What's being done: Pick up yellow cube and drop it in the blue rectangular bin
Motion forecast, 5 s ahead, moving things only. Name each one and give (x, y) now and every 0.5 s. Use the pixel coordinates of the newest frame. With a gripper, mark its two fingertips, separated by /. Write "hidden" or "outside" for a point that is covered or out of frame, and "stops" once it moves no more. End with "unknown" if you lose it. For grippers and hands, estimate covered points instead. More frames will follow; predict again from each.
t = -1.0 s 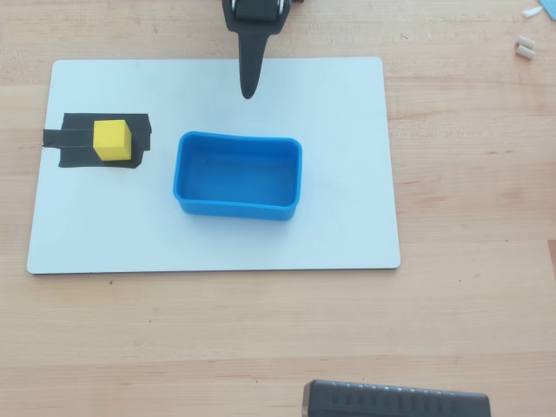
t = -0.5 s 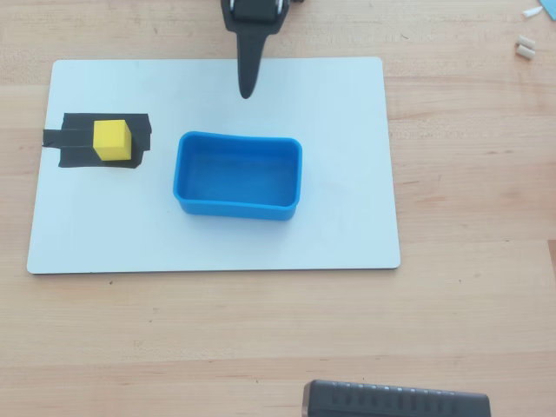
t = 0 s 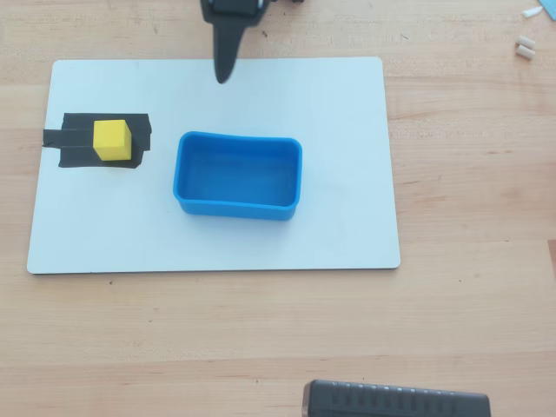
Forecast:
yellow cube: (112, 140) (112, 140) (112, 140) (112, 140) (113, 135) (121, 122) (149, 116) (197, 125) (225, 136) (234, 182) (234, 182)
gripper: (221, 82)/(221, 82) (160, 85)/(160, 85) (118, 116)/(118, 116) (111, 113)/(100, 159) (118, 117)/(107, 160) (125, 112)/(117, 137) (152, 95)/(141, 122) (224, 102)/(217, 129) (228, 131)/(223, 153) (229, 129)/(223, 164) (248, 88)/(248, 88)

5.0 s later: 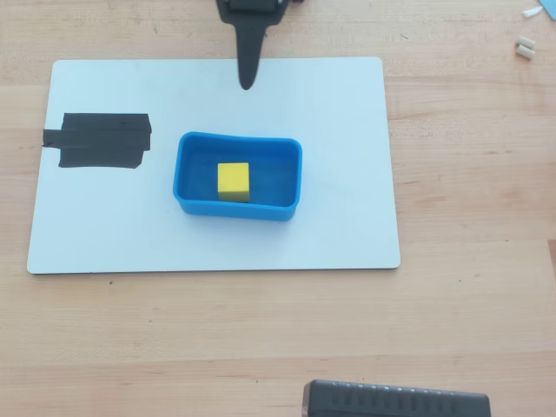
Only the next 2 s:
gripper: (248, 88)/(248, 88) (260, 95)/(260, 95) (258, 99)/(258, 99) stops

